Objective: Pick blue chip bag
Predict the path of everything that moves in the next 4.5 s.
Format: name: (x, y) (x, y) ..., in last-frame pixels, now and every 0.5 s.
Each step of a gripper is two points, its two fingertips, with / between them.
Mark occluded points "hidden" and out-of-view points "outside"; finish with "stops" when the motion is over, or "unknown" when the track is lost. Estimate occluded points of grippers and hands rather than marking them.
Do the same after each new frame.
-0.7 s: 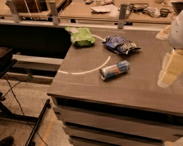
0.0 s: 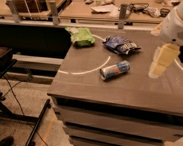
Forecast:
blue chip bag: (121, 45) (121, 45) (121, 45) (121, 44) (122, 43) (122, 43) (122, 42) (121, 42) (121, 42) (122, 31)
robot gripper: (152, 76)/(152, 33) (137, 67)/(139, 31) (123, 57)/(127, 28) (113, 52)/(119, 28) (115, 55)/(121, 32) (116, 57)/(122, 36) (117, 56)/(122, 38) (118, 54)/(121, 42) (119, 52)/(121, 46) (123, 43)/(125, 37)

